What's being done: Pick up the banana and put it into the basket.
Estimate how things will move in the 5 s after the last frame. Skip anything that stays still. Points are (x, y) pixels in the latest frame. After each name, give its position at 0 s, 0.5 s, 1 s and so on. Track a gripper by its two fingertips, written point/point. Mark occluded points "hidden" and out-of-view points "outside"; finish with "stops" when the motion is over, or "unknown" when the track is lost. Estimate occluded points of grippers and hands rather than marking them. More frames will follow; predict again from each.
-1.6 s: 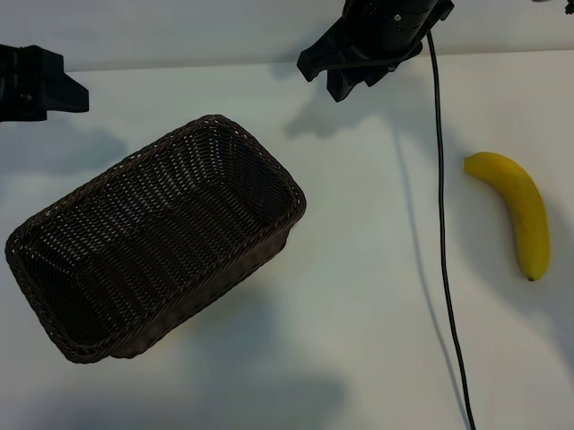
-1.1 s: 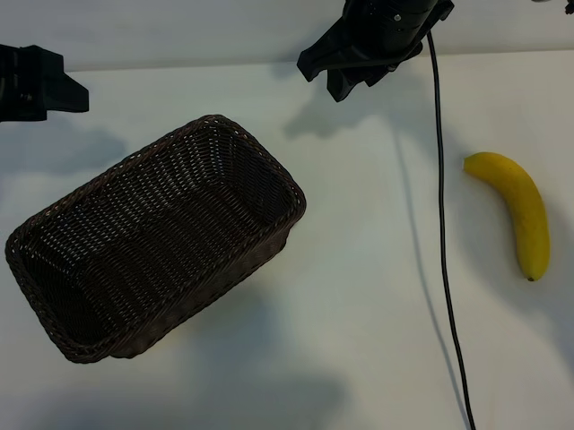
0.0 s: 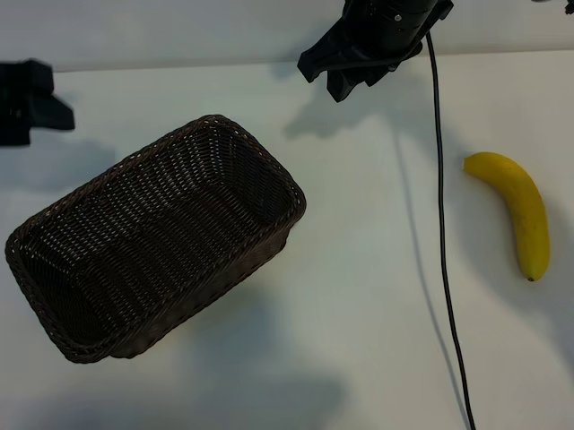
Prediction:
dark brown wicker basket: (157, 239) (157, 239) (157, 239) (157, 239) (157, 239) (166, 243) (192, 259) (210, 267) (203, 246) (188, 213) (195, 191)
robot's left gripper: (25, 137)/(67, 123) outside/(40, 221) outside/(11, 266) (3, 323)/(42, 294) (48, 312)/(82, 284) (76, 303)/(97, 284) (82, 301)/(104, 283) (105, 291)/(125, 276) (88, 243)/(110, 230) (76, 199)/(100, 187) (87, 187)/(110, 174)

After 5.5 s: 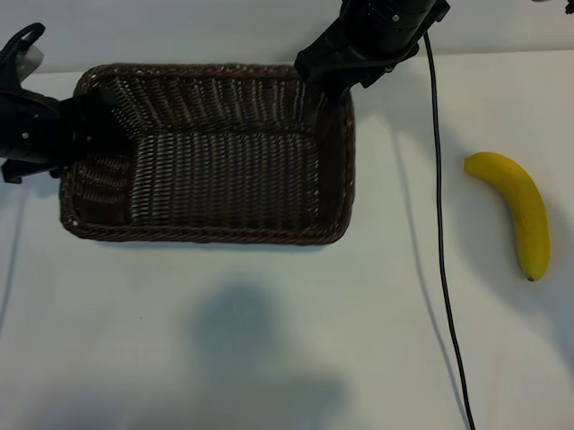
dark brown wicker basket: (210, 154) (220, 163) (225, 168) (227, 171) (232, 182) (239, 183) stops
robot's left gripper: (111, 156)/(130, 143) (127, 168)/(145, 154) (134, 179)/(151, 165) (133, 179)/(151, 164) (135, 185)/(157, 165) (135, 192)/(162, 168) (130, 203)/(159, 181) (74, 185)/(111, 168) (31, 137)/(73, 122) (32, 137)/(73, 122) (32, 130)/(73, 115)
robot's right gripper: (334, 93)/(362, 80) (334, 93)/(362, 80) (334, 93)/(362, 80) (334, 93)/(362, 80) (334, 93)/(362, 80) (334, 93)/(362, 80) (334, 93)/(362, 80) (334, 93)/(362, 80) (335, 93)/(363, 80) (374, 72)/(409, 50) (438, 29)/(486, 5)

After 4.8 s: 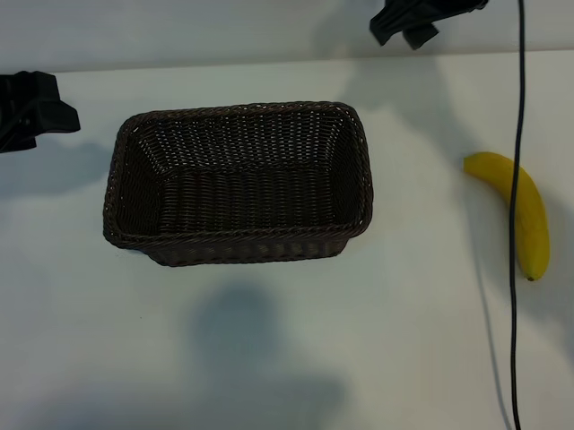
yellow banana: (519, 207) (519, 207) (519, 207) (519, 207) (519, 207) (518, 208) (522, 203) (529, 185) (511, 142) (440, 116) (386, 138)
robot's left gripper: (32, 135)/(73, 120) (42, 122)/(81, 107) (45, 122)/(84, 107) (45, 122)/(84, 108) (44, 122)/(84, 108) (45, 122)/(84, 108) (45, 122)/(84, 108) (48, 127)/(86, 113) (49, 127)/(87, 115) (53, 128)/(91, 115) (54, 129)/(91, 116)
robot's right gripper: (419, 37)/(466, 4) (494, 70)/(540, 52) (523, 146)/(564, 134) (508, 175)/(546, 163) (505, 199)/(542, 185) (511, 199)/(535, 190) (513, 201)/(537, 193) (524, 172)/(549, 163) (516, 128)/(542, 120) (436, 100)/(460, 85) (374, 132)/(388, 107)

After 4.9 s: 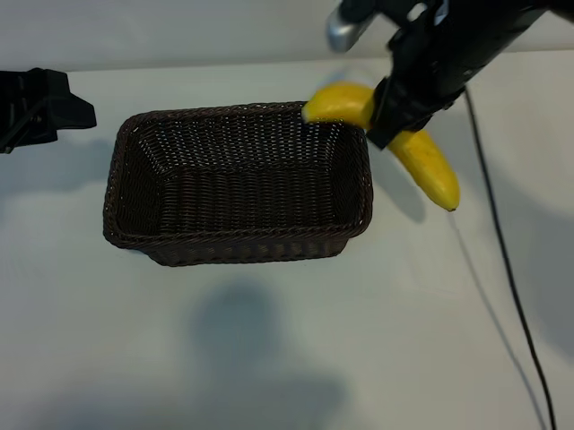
yellow banana: (393, 136) (348, 148) (302, 161) (270, 173) (255, 185) (251, 200) (250, 209) (247, 211) stops
robot's right gripper: (383, 125)/(401, 103) (352, 141)/(358, 112) (304, 161)/(308, 132) (253, 181)/(255, 154) (247, 189)/(248, 162) (244, 203)/(246, 178) (242, 213)/(244, 189) (241, 214)/(245, 190) (240, 220)/(251, 176) (251, 179)/(271, 138) (269, 110)/(306, 79)

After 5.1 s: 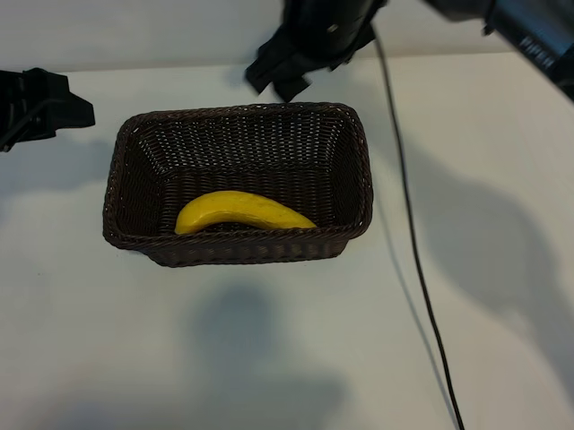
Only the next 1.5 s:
robot's right gripper: (283, 96)/(321, 68) (309, 75)/(350, 54) (309, 53)/(352, 31) (305, 53)/(348, 32)

